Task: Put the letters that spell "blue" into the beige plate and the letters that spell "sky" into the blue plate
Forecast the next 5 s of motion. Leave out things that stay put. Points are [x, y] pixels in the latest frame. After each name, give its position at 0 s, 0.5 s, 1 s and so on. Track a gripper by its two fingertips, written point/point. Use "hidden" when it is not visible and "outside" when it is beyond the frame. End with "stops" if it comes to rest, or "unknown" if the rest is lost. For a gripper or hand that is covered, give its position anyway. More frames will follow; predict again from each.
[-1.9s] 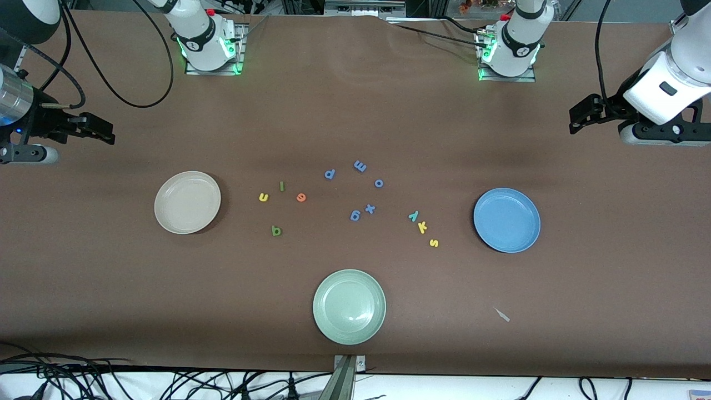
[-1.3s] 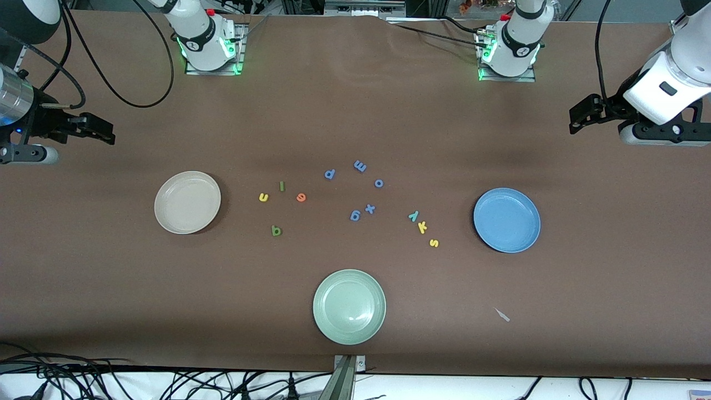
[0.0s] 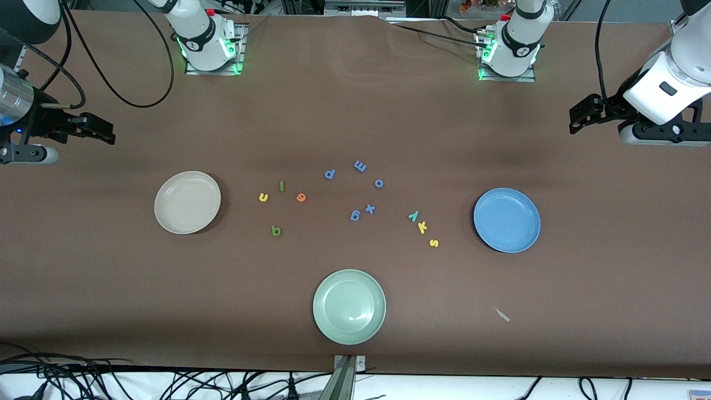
robot's left gripper: [572, 129]/[617, 130] [572, 129]/[617, 130] [572, 129]/[617, 130] [572, 129]/[617, 130] [572, 129]/[617, 130] [572, 129]/[617, 130] [572, 129]/[616, 131] [537, 150]/[578, 154] [498, 207]/[533, 205] [467, 236]/[496, 222] [446, 254]/[464, 231]
robot's right gripper: [69, 140]/[112, 141] [69, 140]/[112, 141] [69, 140]/[112, 141] [69, 140]/[112, 141] [69, 140]/[112, 141] [69, 140]/[112, 141] [69, 140]/[112, 141] [84, 150]/[127, 149] [134, 183]/[172, 180] [196, 215]/[229, 213] [235, 213]/[265, 215]

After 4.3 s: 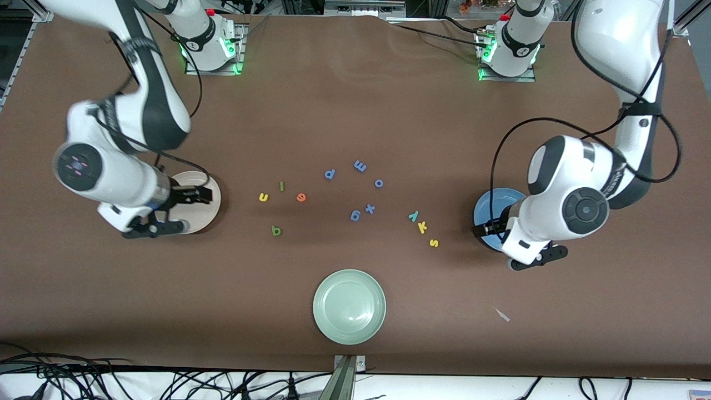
yellow letter u: [263, 198] [263, 198] hidden hidden hidden [263, 198] [249, 199] hidden hidden [208, 211] hidden
yellow letter s: [433, 242] [433, 242] hidden [433, 242] [433, 242] hidden hidden hidden hidden [494, 224] hidden
robot's left gripper: [479, 228]/[512, 219] [452, 246]/[476, 226] [428, 250]/[439, 230] [434, 251]/[443, 231] [432, 250]/[441, 233] [431, 246]/[435, 238] [440, 247]/[443, 241] [484, 235]/[488, 229] [490, 229]/[501, 219] [472, 231]/[497, 213] [416, 220]/[444, 211]
robot's right gripper: [171, 204]/[206, 200] [223, 218]/[253, 218] [246, 205]/[273, 210] [245, 196]/[272, 201] [249, 195]/[270, 199] [259, 196]/[266, 197] [250, 198]/[258, 199] [210, 204]/[217, 204] [196, 204]/[207, 204] [210, 200]/[239, 202] [246, 191]/[275, 193]

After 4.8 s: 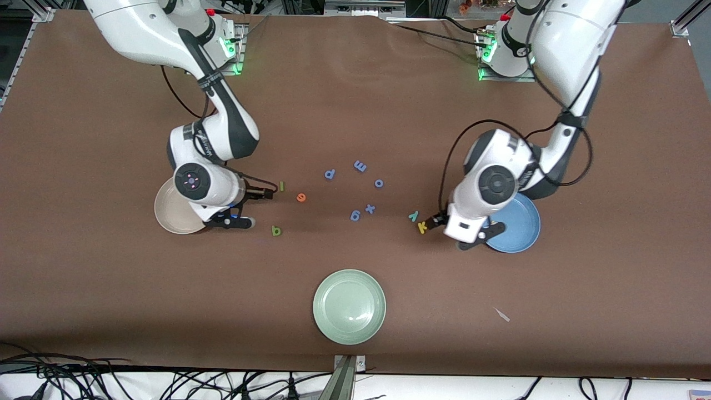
green letter l: [281, 186] [281, 186] [281, 186] [274, 188] [263, 192] [252, 197] [229, 201] [205, 206] [196, 208] hidden [196, 208]
yellow letter k: [422, 227] hidden hidden hidden hidden hidden hidden [517, 219] stops
robot's left gripper: [435, 223]/[462, 210] [410, 225]/[438, 220] [413, 227]/[431, 224] [424, 232]/[431, 230] [473, 230]/[481, 229] [504, 217]/[512, 217] [492, 215]/[516, 217] [435, 206]/[464, 214] [404, 207]/[424, 215] [406, 211]/[422, 218] [411, 216]/[418, 219]
robot's right gripper: [235, 193]/[264, 195] [258, 186]/[285, 187] [265, 181]/[291, 181] [271, 183]/[287, 182] [278, 184]/[282, 184] [257, 191]/[260, 191] [205, 199]/[208, 198] [181, 204]/[199, 202] [209, 213]/[239, 210] [249, 224]/[278, 220] [263, 227]/[291, 222]

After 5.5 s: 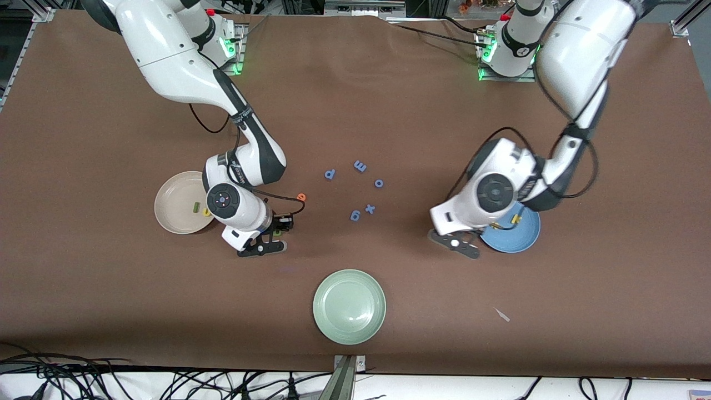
green letter b: [276, 231] hidden hidden hidden [190, 217] hidden [190, 217] stops
robot's left gripper: [449, 223]/[456, 226] [519, 218]/[526, 223] [506, 210]/[527, 225] [521, 195]/[554, 214] [555, 162]/[599, 177] [593, 155]/[639, 163] [576, 139]/[620, 144] [573, 139]/[615, 142] [574, 137]/[616, 139] stops
robot's right gripper: [271, 230]/[286, 228] [275, 231]/[283, 230] [258, 229]/[266, 227] [206, 219]/[215, 217] [177, 210]/[192, 206] [199, 208]/[228, 204] [253, 202]/[283, 205] [282, 194]/[310, 199] [288, 194]/[315, 198] [294, 195]/[312, 198] [299, 196]/[308, 197]

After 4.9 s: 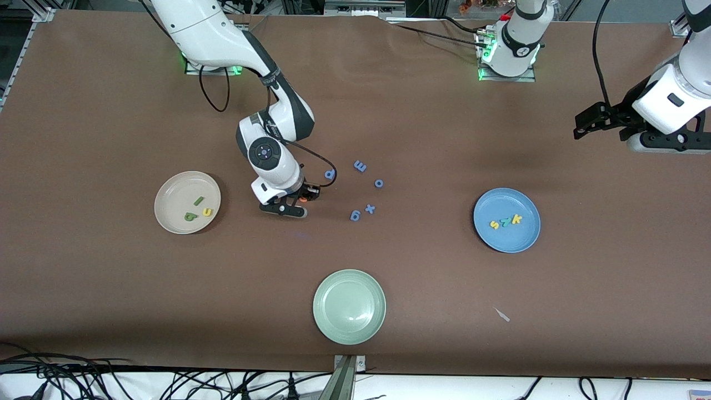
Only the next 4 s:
orange letter e: [302, 198] [287, 203] [255, 205] [222, 207] [200, 208] stops
robot's right gripper: [298, 196]/[308, 197] [283, 200]/[292, 201] [217, 201]/[226, 201] [181, 200]/[198, 200] [173, 198]/[207, 196] [159, 186]/[196, 184] [104, 168]/[144, 165] [71, 146]/[112, 145] [78, 148]/[119, 146]

